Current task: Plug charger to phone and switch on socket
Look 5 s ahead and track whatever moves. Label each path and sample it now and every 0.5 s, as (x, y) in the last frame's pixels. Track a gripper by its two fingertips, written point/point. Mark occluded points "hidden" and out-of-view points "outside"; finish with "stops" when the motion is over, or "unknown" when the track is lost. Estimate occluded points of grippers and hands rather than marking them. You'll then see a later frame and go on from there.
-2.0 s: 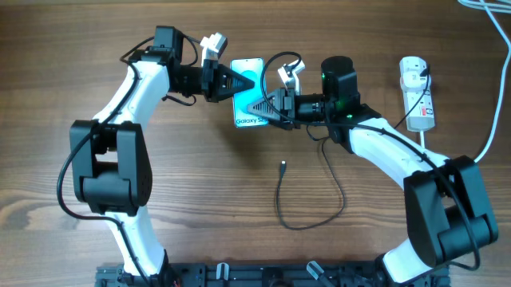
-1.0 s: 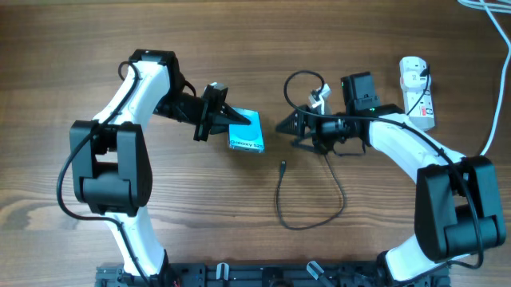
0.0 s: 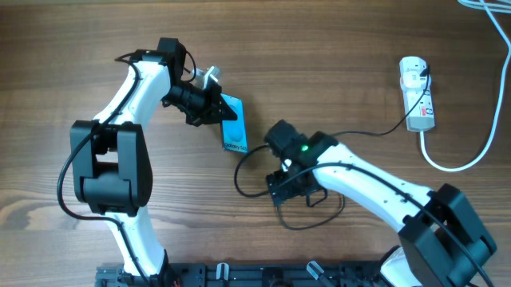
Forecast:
blue Galaxy smartphone: (234, 123) (236, 126) (239, 128) (239, 128) (239, 128) (239, 128) (240, 125) (242, 116) (247, 103) (250, 103) (253, 104)
black charging cable: (332, 170) (332, 170) (334, 170) (340, 171) (342, 171) (345, 171) (348, 170) (347, 169) (332, 165) (329, 163) (326, 158)
robot's left gripper: (235, 119)/(235, 119) (239, 122)/(239, 122) (240, 123)/(241, 123) (240, 123)/(241, 122) (240, 123)/(241, 122) (240, 123)/(241, 123) (240, 123)/(241, 123) (243, 110)/(243, 110) (248, 96)/(248, 96) (248, 99)/(249, 99) (255, 98)/(255, 98)
robot's right gripper: (275, 195)/(306, 185) (272, 189)/(308, 177) (274, 188)/(308, 181) (294, 189)/(323, 187) (300, 186)/(314, 186) (308, 178)/(314, 179) (311, 179)/(311, 179) (303, 175)/(303, 175) (266, 170)/(267, 170) (262, 170)/(263, 170) (255, 162)/(255, 161)

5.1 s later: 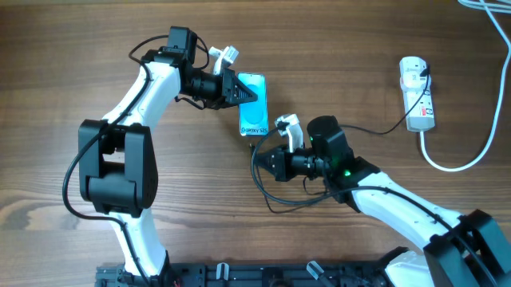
robot's right gripper: (255, 158)/(255, 158) (256, 153)/(257, 153) (257, 152)/(257, 152) (256, 150)/(256, 150) (256, 148)/(256, 148) (256, 147)/(256, 147) (256, 145)/(256, 145) (256, 142)/(256, 141) (258, 130)/(262, 130) (251, 134)/(266, 132) (249, 157)/(260, 155)

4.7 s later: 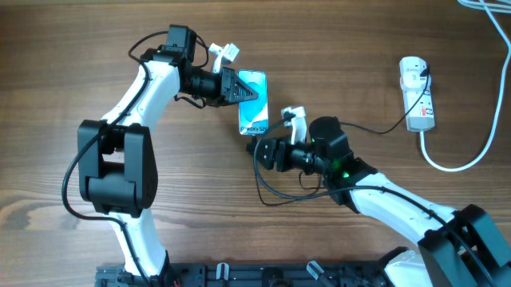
blue Galaxy smartphone: (253, 103) (253, 103) (258, 104) (261, 104) (261, 103) (262, 105) (258, 112) (252, 122) (246, 133) (253, 139) (250, 139)
black charging cable: (323, 153) (323, 153) (324, 154) (325, 154) (325, 154) (326, 154) (324, 157) (320, 160) (317, 163) stops
robot's left gripper: (256, 96)/(256, 96) (256, 96)/(256, 96) (261, 98)/(262, 98) (265, 98)/(265, 98) (265, 98)/(265, 98) (264, 99)/(265, 99) (264, 99)/(264, 99) (255, 113)/(255, 112) (248, 127)/(248, 127) (257, 134)/(257, 134) (249, 135)/(250, 135)
robot's right gripper: (248, 148)/(262, 145) (249, 158)/(259, 156) (253, 156)/(257, 155) (254, 152)/(254, 152) (254, 151)/(255, 151) (248, 143)/(268, 141) (276, 132)/(299, 136) (289, 136)/(316, 142) (296, 127)/(324, 136) (302, 122)/(330, 133) (302, 122)/(330, 133)

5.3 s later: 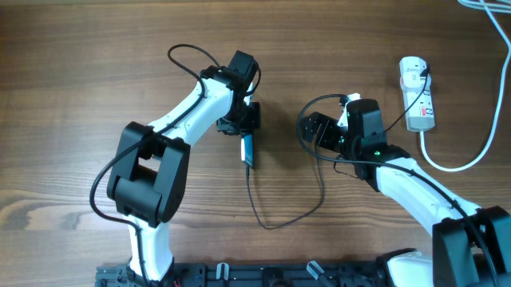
blue Galaxy smartphone: (248, 139) (251, 140) (252, 140) (254, 140) (261, 140) stops
robot's left gripper: (246, 132)/(251, 132) (242, 132)/(252, 131) (244, 131)/(252, 131) (244, 131)/(252, 130) (253, 131)/(261, 132) (251, 132)/(262, 132) (249, 133)/(264, 132) (249, 133)/(264, 132) (245, 134)/(264, 134) (245, 134)/(264, 134) (237, 133)/(271, 128)

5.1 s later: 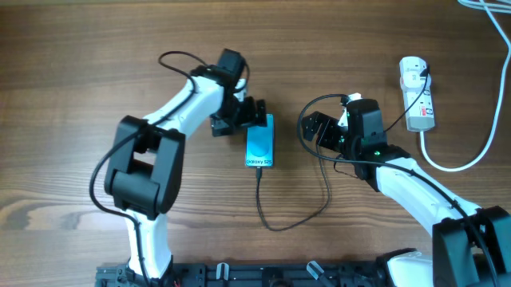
robot's left gripper: (231, 132)/(264, 125) (187, 129)/(216, 111) (174, 129)/(202, 109) stops
robot's right gripper: (304, 121)/(332, 132) (304, 121)/(332, 132) (304, 120)/(332, 131) (321, 115)/(352, 132) (382, 96)/(417, 120) (397, 98)/(432, 123) (437, 74)/(466, 105) (461, 87)/(480, 122) (456, 97)/(478, 129) (475, 70)/(503, 102) (436, 105)/(462, 132)

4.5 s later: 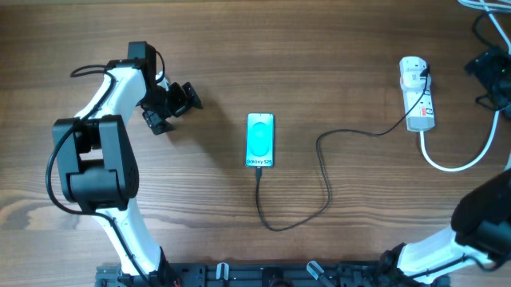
robot's right gripper: (475, 70)/(503, 102) (436, 105)/(462, 132) (438, 93)/(462, 120) (434, 88)/(457, 115) (431, 94)/(456, 119) stops

